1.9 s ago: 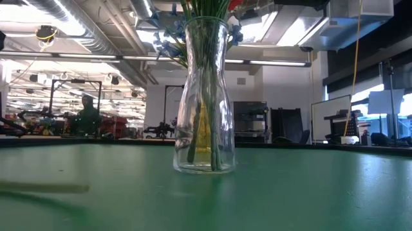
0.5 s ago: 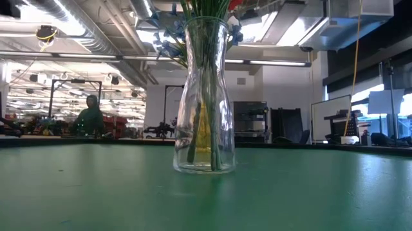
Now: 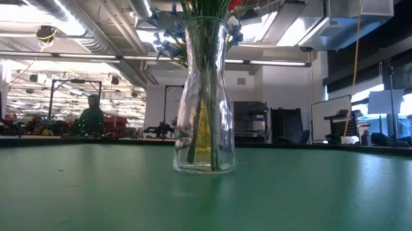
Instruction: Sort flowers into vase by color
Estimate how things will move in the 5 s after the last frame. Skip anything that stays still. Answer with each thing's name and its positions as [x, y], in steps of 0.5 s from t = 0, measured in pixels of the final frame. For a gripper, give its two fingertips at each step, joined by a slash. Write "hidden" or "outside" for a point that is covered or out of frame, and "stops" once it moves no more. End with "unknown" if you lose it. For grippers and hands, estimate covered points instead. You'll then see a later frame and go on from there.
robot's right gripper: outside outside outside outside outside outside outside outside outside [244, 4]/[244, 4] [213, 22]/[213, 22]

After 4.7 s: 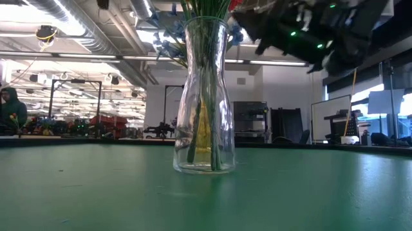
blue flower bunch with long stem: hidden hidden hidden hidden hidden hidden [225, 35] [222, 48] [221, 55] [218, 57] [217, 59]
blue flower bunch: [193, 64] [191, 64] [189, 65] [182, 65] [179, 63] [181, 63] [185, 64] [188, 64] [196, 62] [193, 62] [191, 63]
robot's left gripper: outside outside outside outside outside outside outside outside outside outside [146, 3]/outside
robot's right gripper: [234, 15]/[234, 15] [205, 33]/[205, 33] [199, 51]/[199, 51] [194, 39]/[194, 39] [187, 70]/[187, 70] [187, 72]/[187, 72] [198, 80]/[198, 80] [200, 79]/[200, 82] [214, 74]/[214, 82] [210, 69]/[210, 79] [213, 70]/[213, 81]

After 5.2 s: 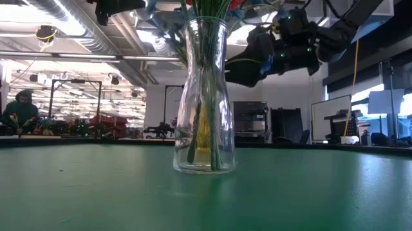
robot's left gripper: [145, 3]/outside [145, 5]/outside [145, 8]/outside [142, 11]/[142, 10] [117, 5]/[117, 5] [117, 21]/[117, 21] [125, 39]/[125, 39] [118, 50]/[118, 50] [116, 64]/[116, 64] [116, 69]/[116, 69] [116, 69]/[116, 69]
robot's right gripper: [220, 67]/[219, 78] [227, 72]/[229, 80] [256, 61]/[254, 72] [274, 48]/[273, 52] [308, 31]/[308, 32] [325, 42]/[325, 42] [324, 61]/[324, 61] stops

